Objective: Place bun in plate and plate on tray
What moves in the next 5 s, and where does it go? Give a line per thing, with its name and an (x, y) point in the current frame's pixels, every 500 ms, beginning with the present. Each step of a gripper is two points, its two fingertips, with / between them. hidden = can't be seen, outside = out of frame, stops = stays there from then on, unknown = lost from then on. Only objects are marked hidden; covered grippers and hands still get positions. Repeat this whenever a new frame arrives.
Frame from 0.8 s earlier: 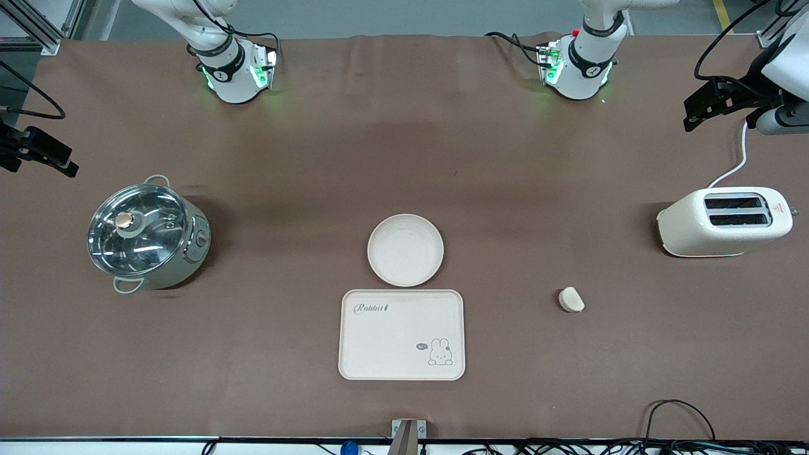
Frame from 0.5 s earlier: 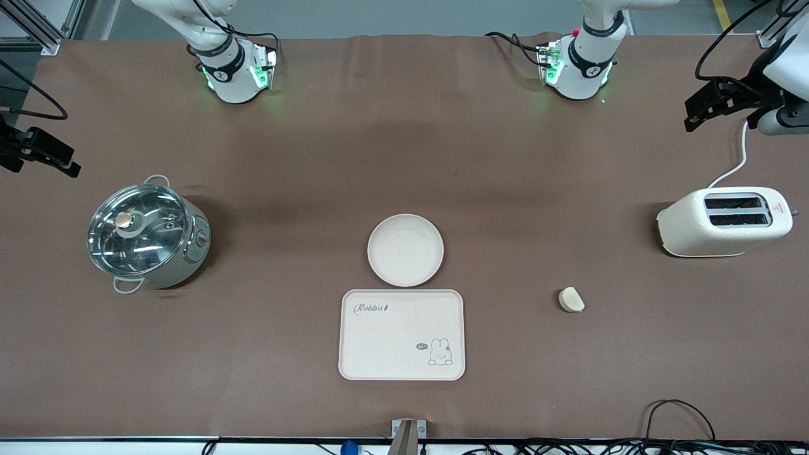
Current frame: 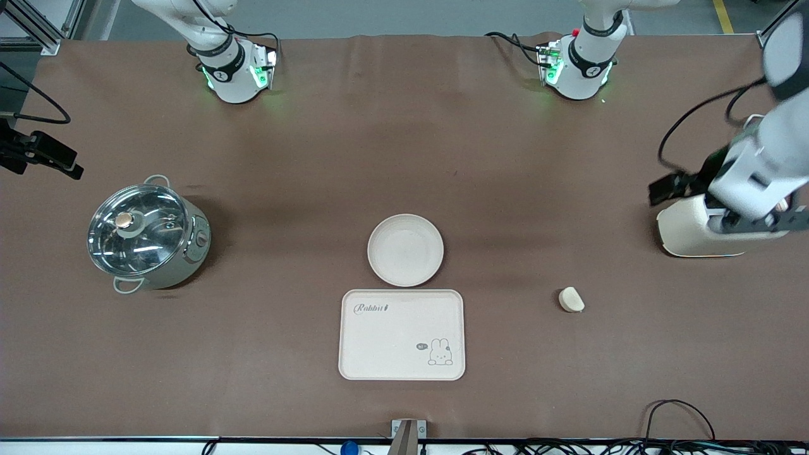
small white bun: (571, 300) (571, 300) (571, 300) (571, 300) (514, 284) hidden hidden hidden (422, 250) (431, 289) (426, 320)
round cream plate: (406, 250) (406, 250) (406, 250) (406, 250) (406, 250) (406, 250) (406, 250) (407, 257) (409, 269) (412, 308) (404, 338)
robot's left gripper: (652, 203)/(702, 199) (592, 283)/(627, 271) (564, 302)/(592, 286) (560, 301)/(571, 294) (519, 290)/(522, 287) (429, 252)/(432, 249) (411, 235)/(414, 232) (398, 249)/(415, 231) (423, 264)/(446, 237) (529, 249)/(566, 228) (628, 228)/(673, 215)
robot's right gripper: (28, 170)/(79, 175) (50, 180)/(96, 183) (160, 241)/(200, 241) (288, 257)/(323, 257) (347, 252)/(379, 250) (361, 250)/(380, 249) (370, 252)/(372, 252) (371, 253)/(372, 253) (372, 269)/(373, 269) (374, 300)/(375, 300) (368, 328)/(370, 328)

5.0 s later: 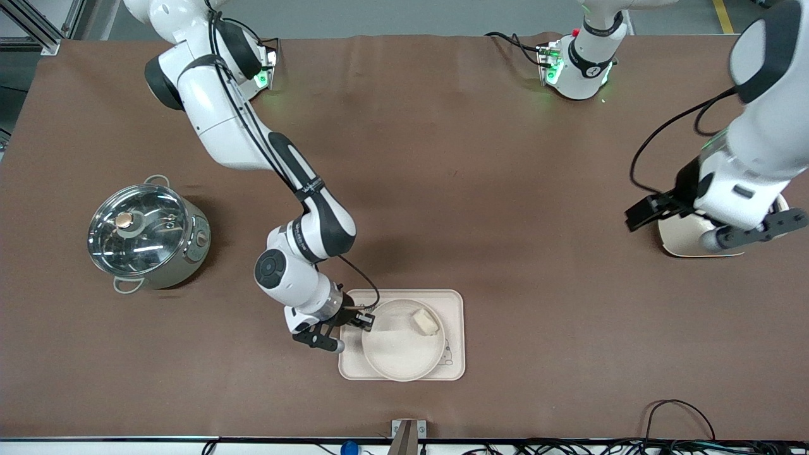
robot's left gripper: (632, 225)/(678, 212) (678, 155)/(733, 149) (686, 128)/(741, 123) (683, 132)/(738, 127) (683, 135)/(739, 131) (687, 133)/(743, 129) (686, 134)/(743, 130) (684, 134)/(741, 130) (682, 134)/(739, 130) (672, 132)/(729, 130) (670, 132)/(727, 129)
robot's right gripper: (367, 328)/(368, 329) (355, 334)/(356, 334) (368, 326)/(369, 326) (360, 329)/(361, 329) (351, 326)/(367, 328) (338, 329)/(369, 333) (277, 324)/(313, 327) (171, 269)/(217, 270) (61, 221)/(112, 225) (9, 215)/(62, 215) (28, 211)/(80, 211)

